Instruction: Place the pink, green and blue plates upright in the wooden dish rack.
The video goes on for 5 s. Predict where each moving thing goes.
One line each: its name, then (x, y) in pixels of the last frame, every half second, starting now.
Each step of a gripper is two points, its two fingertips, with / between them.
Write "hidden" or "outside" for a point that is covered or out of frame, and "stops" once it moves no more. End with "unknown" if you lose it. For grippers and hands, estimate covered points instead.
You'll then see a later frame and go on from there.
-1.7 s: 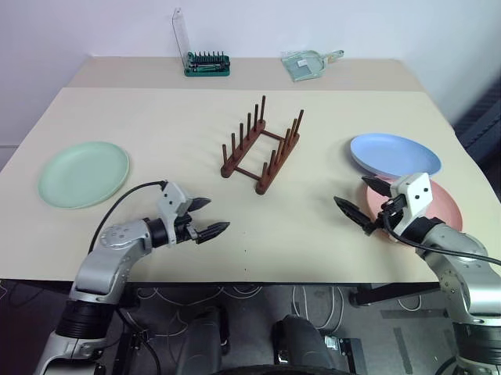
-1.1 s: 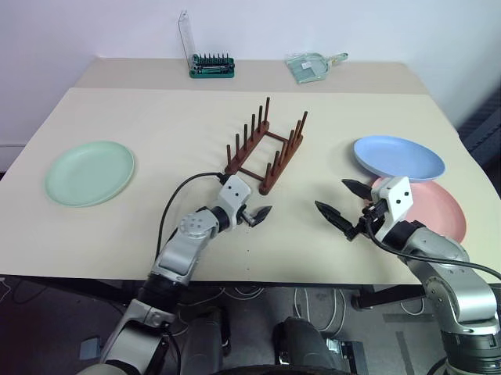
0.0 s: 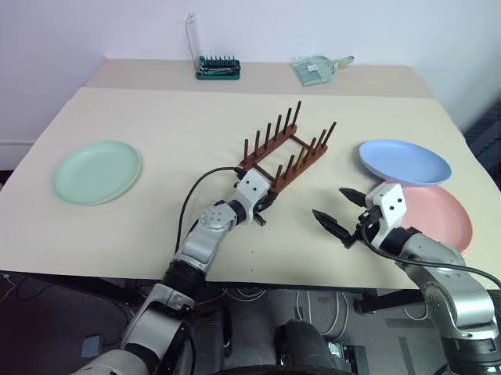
wooden dish rack: (285, 152) (290, 169) (296, 180) (295, 180) (294, 180) (293, 171) (290, 162) stops
pink plate: (417, 213) (417, 213) (417, 213) (417, 213) (417, 213) (417, 213) (417, 213) (417, 213) (421, 214) (403, 227) (406, 108)
left gripper: (271, 190)/(277, 194) (258, 198)/(262, 205) (254, 204)/(257, 214) (257, 213)/(260, 219) (260, 221)/(262, 224) (260, 202)/(263, 205) (255, 190)/(258, 192) (268, 211)/(270, 214) (276, 219)/(278, 221) (278, 221)/(279, 223) (281, 217)/(283, 219)
right gripper: (312, 209)/(339, 189) (325, 220)/(352, 200) (332, 221)/(358, 202) (330, 218)/(345, 208) (328, 215)/(332, 213) (326, 201)/(330, 200) (326, 191)/(330, 190) (361, 226)/(384, 210) (382, 231)/(393, 224) (379, 249)/(386, 244) (386, 127)/(403, 121)

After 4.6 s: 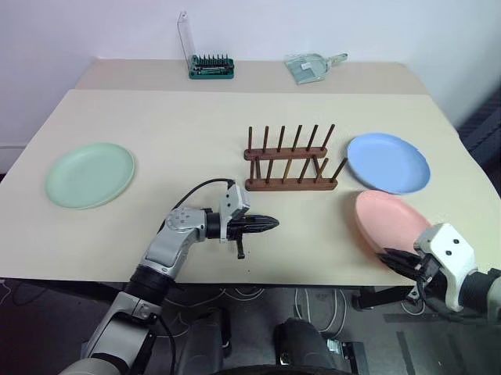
pink plate: (398, 230) (408, 77) (364, 61) (353, 91) (344, 118) (342, 135) stops
green plate: (88, 175) (88, 175) (88, 175) (88, 175) (88, 175) (88, 175) (88, 175) (85, 170) (92, 169) (188, 52) (265, 63)
left gripper: (278, 221)/(279, 223) (282, 216)/(283, 218) (280, 213)/(282, 215) (276, 212)/(278, 214) (273, 212)/(275, 214) (265, 201)/(267, 203) (98, 125)/(129, 129) (38, 180)/(59, 187) (55, 182)/(60, 185) (130, 48)/(135, 52) (201, 42)/(206, 42)
right gripper: (377, 254)/(384, 248) (388, 96)/(407, 89) (361, 66)/(381, 63) (357, 87)/(371, 86) (354, 105)/(363, 106) (402, 84)/(428, 79) (291, 180)/(304, 143) (265, 200)/(275, 168) (268, 202)/(278, 172) (264, 152)/(278, 117) (261, 133)/(266, 100)

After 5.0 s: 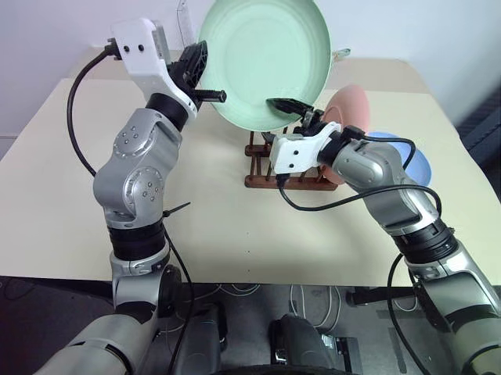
green plate: (265, 63) (264, 67) (289, 50) (307, 60) (305, 96) (302, 132) stops
blue plate: (389, 162) (389, 162) (389, 162) (389, 162) (389, 162) (389, 162) (389, 162) (389, 162) (389, 162) (450, 121) (405, 56)
left gripper: (201, 42)/(206, 42) (176, 42)/(207, 31) (131, 79)/(158, 71) (213, 159)/(237, 182) (224, 167)/(245, 192) (235, 176)/(253, 202) (234, 178)/(252, 205) (236, 182)/(254, 209) (238, 179)/(256, 206) (239, 176)/(258, 204) (229, 171)/(249, 198)
right gripper: (261, 133)/(266, 100) (261, 127)/(258, 117) (279, 91)/(287, 84) (299, 71)/(320, 69) (300, 88)/(316, 88) (301, 105)/(313, 107) (296, 98)/(328, 85) (401, 141)/(438, 118) (370, 180)/(387, 166) (415, 145)/(423, 138) (377, 78)/(388, 75)

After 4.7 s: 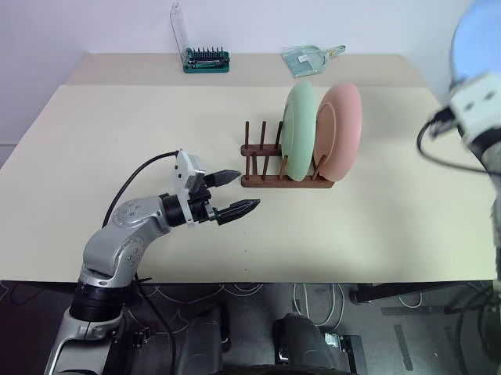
green plate: (302, 132) (302, 132) (302, 132) (301, 131) (300, 131) (305, 131) (316, 132) (319, 132) (319, 132) (316, 132) (303, 130)
blue plate: (492, 52) (347, 59) (262, 71) (264, 87) (266, 103) (264, 117) (260, 129) stops
left gripper: (241, 173)/(261, 201) (220, 171)/(241, 196) (207, 170)/(228, 194) (205, 171)/(226, 195) (204, 172)/(225, 196) (204, 173)/(225, 196) (204, 173)/(225, 197) (207, 174)/(228, 198) (215, 175)/(234, 200) (221, 178)/(238, 205) (222, 180)/(240, 207)
right gripper: (452, 87)/(458, 81) (327, 72)/(341, 71) (254, 68)/(271, 68) (257, 78)/(272, 79) (261, 89)/(273, 90) (258, 95)/(270, 98) (256, 97)/(281, 83) (291, 122)/(318, 94) (339, 170)/(342, 165) (328, 160)/(332, 156) (315, 158)/(318, 153)

